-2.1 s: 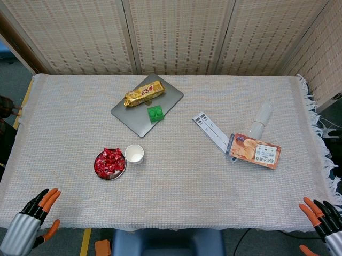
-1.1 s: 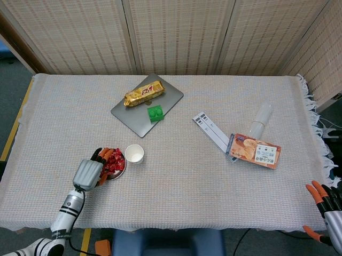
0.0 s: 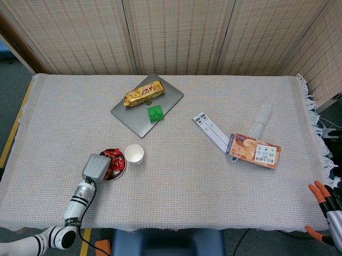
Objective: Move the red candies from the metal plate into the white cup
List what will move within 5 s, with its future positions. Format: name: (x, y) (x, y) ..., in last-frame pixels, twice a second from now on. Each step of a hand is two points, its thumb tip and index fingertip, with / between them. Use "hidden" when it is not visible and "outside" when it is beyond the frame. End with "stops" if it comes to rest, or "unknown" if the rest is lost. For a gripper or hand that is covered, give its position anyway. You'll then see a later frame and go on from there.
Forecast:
red wrapped candy: (113, 162) (113, 162) (113, 162) (116, 158) (135, 154) (139, 154) (142, 154) (144, 153) (138, 156) stops
red wrapped candy: hidden hidden (98, 181) (98, 181) (86, 181) (86, 181) (86, 181) (86, 181) (86, 181) hidden hidden
left robot hand: (111, 169)/(113, 158) (111, 167)/(113, 159) (111, 166)/(112, 159) (114, 161)/(114, 154) (132, 153)/(135, 144) (139, 153)/(141, 145) (141, 153)/(144, 144) (143, 153)/(146, 143) (141, 156)/(148, 140) (108, 179)/(118, 155) (99, 189)/(107, 168)
right robot hand: (306, 227)/(309, 185) (306, 227)/(309, 186) (306, 227)/(309, 186) (306, 227)/(310, 186) (309, 227)/(314, 185) (312, 227)/(318, 185) (312, 226)/(318, 184) (312, 226)/(318, 184) (312, 227)/(318, 185) (310, 229)/(314, 187) (303, 231)/(305, 189)

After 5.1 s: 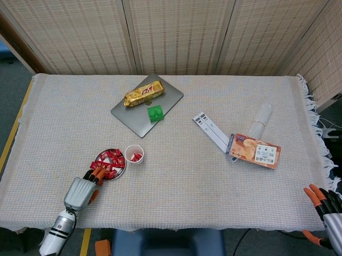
red wrapped candy: hidden hidden hidden hidden (83, 182) (83, 182) (83, 182) (83, 182) (83, 182) (83, 183) (103, 170)
red wrapped candy: (99, 180) (99, 180) (97, 180) (96, 178) hidden hidden (138, 155) stops
left robot hand: (98, 190)/(106, 170) (98, 188)/(103, 175) (96, 186)/(100, 176) (96, 183)/(99, 174) (111, 173)/(116, 162) (132, 160)/(138, 148) (136, 159)/(145, 144) (110, 176)/(117, 157) (83, 190)/(86, 174) (82, 188)/(84, 176) (101, 175)/(104, 164)
right robot hand: (302, 231)/(304, 189) (301, 232)/(303, 190) (300, 232)/(301, 191) (300, 232)/(301, 191) (302, 230)/(303, 188) (306, 228)/(309, 186) (308, 228)/(311, 186) (305, 230)/(307, 188) (300, 232)/(301, 190) (300, 232)/(300, 190) (302, 230)/(303, 188)

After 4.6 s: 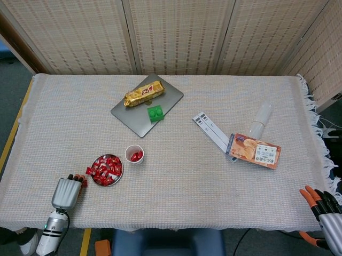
red wrapped candy: (83, 183) (110, 165) (130, 155) (134, 156) (133, 156) (133, 156) (133, 156) (133, 156) (133, 156) (133, 156) hidden
left robot hand: (83, 187)/(84, 177) (108, 171)/(112, 159) (128, 159)/(135, 145) (132, 160)/(140, 143) (113, 173)/(122, 153) (95, 183)/(103, 163) (96, 179)/(102, 164) (97, 177)/(100, 170) (101, 173)/(101, 167) (127, 162)/(130, 154) (135, 160)/(144, 143)
right robot hand: (300, 232)/(300, 190) (302, 229)/(304, 187) (306, 227)/(309, 185) (307, 227)/(310, 185) (304, 230)/(306, 188) (301, 231)/(302, 189) (301, 230)/(302, 188) (301, 230)/(302, 188) (302, 230)/(303, 188) (304, 228)/(307, 186) (307, 227)/(310, 185)

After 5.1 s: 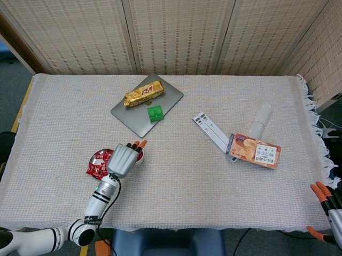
red wrapped candy: (92, 172) hidden hidden hidden hidden hidden hidden (80, 194) stops
left robot hand: (136, 161)/(146, 141) (102, 177)/(108, 155) (101, 175)/(104, 162) (101, 173)/(103, 166) (101, 172)/(103, 165) (102, 172)/(104, 164) (109, 166)/(110, 157) (130, 159)/(133, 149) (128, 162)/(137, 143) (89, 189)/(96, 170) (78, 199)/(83, 183)
right robot hand: (307, 227)/(310, 185) (302, 230)/(304, 188) (302, 229)/(304, 187) (302, 229)/(304, 187) (302, 228)/(304, 186) (302, 228)/(303, 186) (302, 228)/(304, 186) (306, 227)/(309, 185) (305, 228)/(308, 186) (301, 231)/(302, 188) (299, 232)/(299, 190)

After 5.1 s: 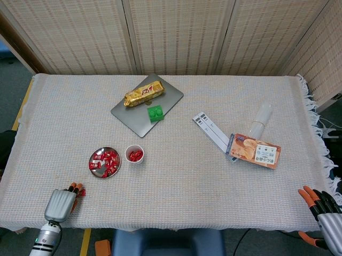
red wrapped candy: (80, 194) (83, 193) (106, 158) (129, 154) (135, 155) stops
left robot hand: (77, 200)/(82, 185) (82, 195)/(84, 186) (106, 162)/(108, 154) (125, 158)/(129, 147) (124, 162)/(132, 145) (101, 173)/(107, 151) (100, 177)/(107, 157) (107, 172)/(112, 156) (109, 170)/(111, 160) (107, 169)/(108, 159) (105, 167)/(106, 159)
right robot hand: (299, 232)/(298, 190) (299, 231)/(299, 189) (302, 227)/(304, 185) (305, 225)/(308, 184) (305, 226)/(308, 184) (304, 228)/(306, 186) (301, 230)/(303, 188) stops

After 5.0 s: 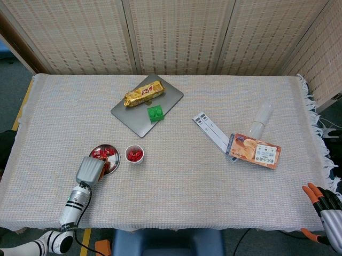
red wrapped candy: (106, 164) (105, 163) (105, 159) (133, 151) (137, 154) stops
left robot hand: (105, 167)/(106, 159) (104, 166)/(105, 158) (105, 163)/(105, 153) (132, 154)/(135, 145) (135, 159)/(141, 144) (111, 165)/(117, 148) (100, 166)/(105, 152) (100, 164)/(104, 154) (99, 164)/(104, 155) (99, 163)/(102, 157) (123, 158)/(127, 149)

